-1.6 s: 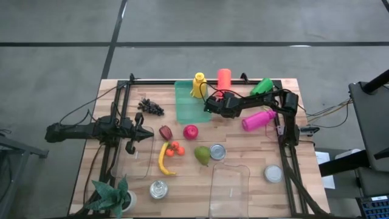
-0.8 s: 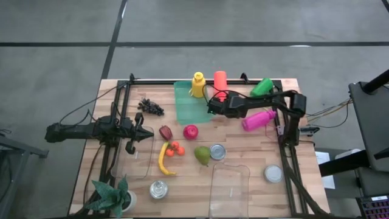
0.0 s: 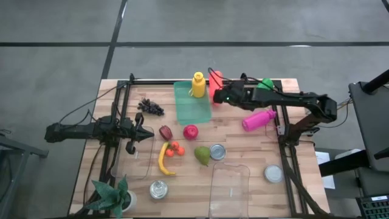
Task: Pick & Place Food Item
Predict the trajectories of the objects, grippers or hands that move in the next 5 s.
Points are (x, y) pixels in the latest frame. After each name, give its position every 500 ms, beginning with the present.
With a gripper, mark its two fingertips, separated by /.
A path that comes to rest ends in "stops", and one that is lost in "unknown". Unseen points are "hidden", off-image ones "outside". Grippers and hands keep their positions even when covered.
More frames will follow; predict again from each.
robot's right gripper: (225, 96)/(225, 96) (217, 93)/(217, 93) (216, 94)/(216, 94) (215, 93)/(218, 94) (214, 99)/(219, 101) (215, 97)/(221, 97) (214, 95)/(221, 95) (215, 98)/(221, 98) (212, 102)/(219, 102) stops

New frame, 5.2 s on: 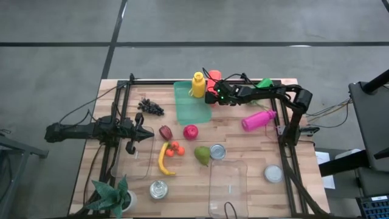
orange-red bottle: (214, 87) (213, 87) (213, 88) (214, 89) (214, 89) (215, 91) (219, 96) (222, 98) stops
robot's right gripper: (210, 100)/(216, 100) (212, 101)/(218, 102) (213, 98)/(219, 98) (212, 99)/(219, 99) (211, 100)/(217, 100) (212, 103)/(218, 104) (217, 109)/(224, 109) (221, 113)/(228, 113) stops

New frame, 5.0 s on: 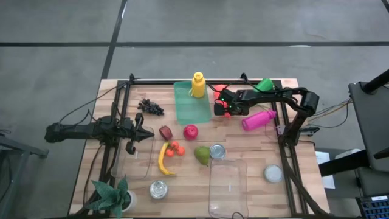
orange-red bottle: (223, 100) (223, 100) (223, 100) (223, 100) (223, 100) (224, 97) (228, 89) (228, 89) (225, 97) (227, 109) (236, 106)
robot's right gripper: (221, 113)/(230, 114) (221, 113)/(229, 113) (221, 113)/(228, 114) (221, 114)/(227, 114) (220, 114)/(227, 114) (220, 112)/(227, 112) (223, 103)/(230, 103) (227, 99)/(233, 100) (228, 104)/(233, 105) (230, 113)/(235, 115) (240, 110)/(246, 111)

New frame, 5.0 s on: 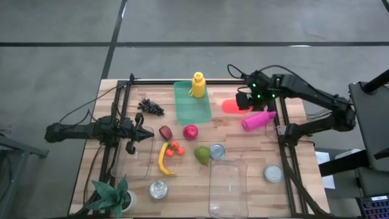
orange-red bottle: (236, 106) (231, 102) (226, 100) (228, 103) (234, 111) (240, 118) stops
robot's right gripper: (240, 110)/(246, 111) (234, 104)/(241, 103) (229, 101)/(236, 99) (231, 104)/(237, 102) (241, 116)/(248, 115) (242, 118)/(249, 117) (241, 119)/(251, 117) (240, 112)/(249, 110) (240, 109)/(250, 107) (240, 110)/(253, 108) (239, 112)/(251, 109)

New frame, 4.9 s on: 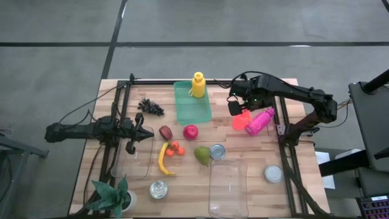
orange-red bottle: (241, 119) (241, 119) (241, 120) (241, 120) (241, 120) (241, 120) (241, 120) (239, 119) (233, 110) (220, 98) (206, 92)
robot's right gripper: (239, 112)/(251, 109) (238, 111)/(250, 109) (238, 111)/(251, 109) (239, 111)/(248, 110) (239, 113)/(250, 111) (239, 114)/(250, 112) (240, 113)/(248, 112) (239, 114)/(247, 112) (234, 105)/(243, 103) (220, 93)/(228, 89) (205, 87)/(212, 82)

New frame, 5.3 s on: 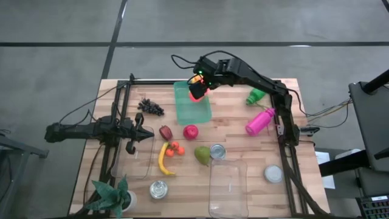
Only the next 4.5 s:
orange-red bottle: (199, 91) (205, 99) (204, 98) (204, 97) (209, 101) (214, 100) (200, 97) (195, 96) stops
green translucent tray: (192, 102) (192, 102) (192, 102) (193, 102) (198, 104) (202, 105) stops
robot's right gripper: (199, 87)/(206, 83) (203, 94)/(210, 89) (201, 94)/(207, 90) (202, 93)/(208, 88) (206, 97)/(212, 92) (210, 96)/(216, 90) (198, 93)/(205, 89) (195, 91)/(202, 87) (195, 94)/(202, 90) (194, 94)/(201, 91)

